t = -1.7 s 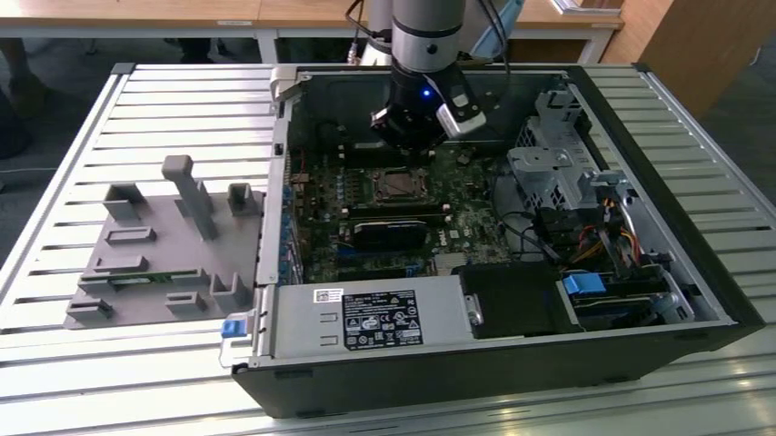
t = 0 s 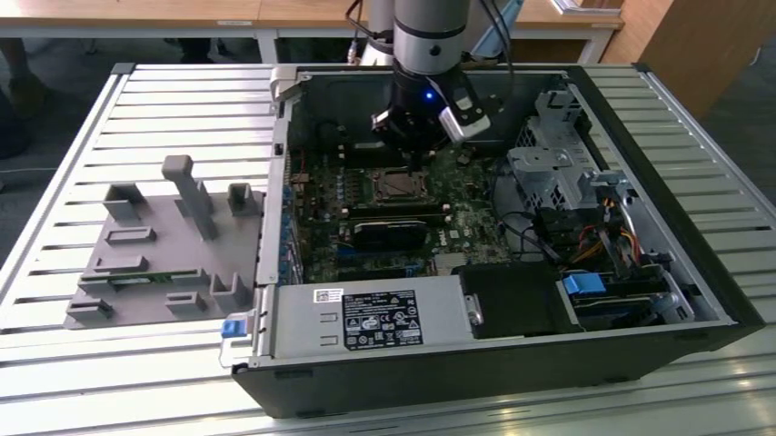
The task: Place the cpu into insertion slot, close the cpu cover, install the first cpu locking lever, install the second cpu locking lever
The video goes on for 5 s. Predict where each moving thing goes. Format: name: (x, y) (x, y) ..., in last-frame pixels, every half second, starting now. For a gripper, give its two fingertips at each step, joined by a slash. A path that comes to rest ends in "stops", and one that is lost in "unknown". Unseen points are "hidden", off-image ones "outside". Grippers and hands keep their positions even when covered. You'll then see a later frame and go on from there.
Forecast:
gripper: (421, 186)/(421, 186) (422, 183)/(421, 183) (422, 188)/(422, 188) (423, 194)/(423, 194) (423, 192)/(422, 192) (423, 193)/(422, 193) (423, 194)/(423, 194) (424, 196)/(423, 196) stops

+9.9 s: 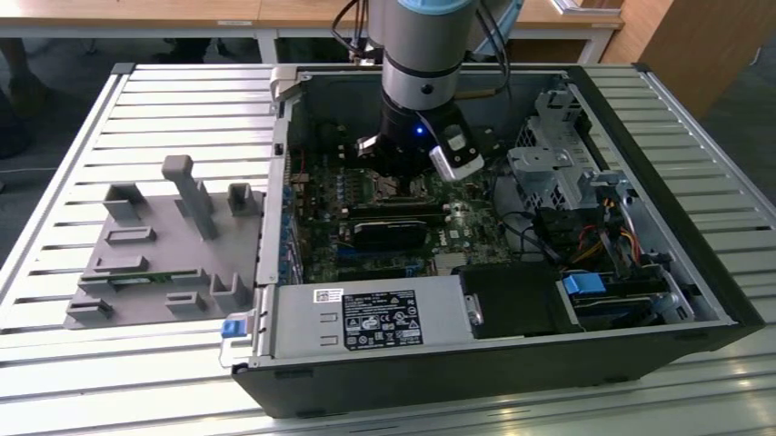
metal CPU locking lever: (411, 193) (408, 193) (407, 194) (405, 195) (403, 196) (401, 197) stops
gripper: (412, 209)/(411, 209) (407, 211)/(406, 211) (405, 214)/(405, 214) (403, 213)/(403, 213) (400, 216)/(400, 216) (393, 217)/(392, 218) (390, 221)/(390, 221) stops

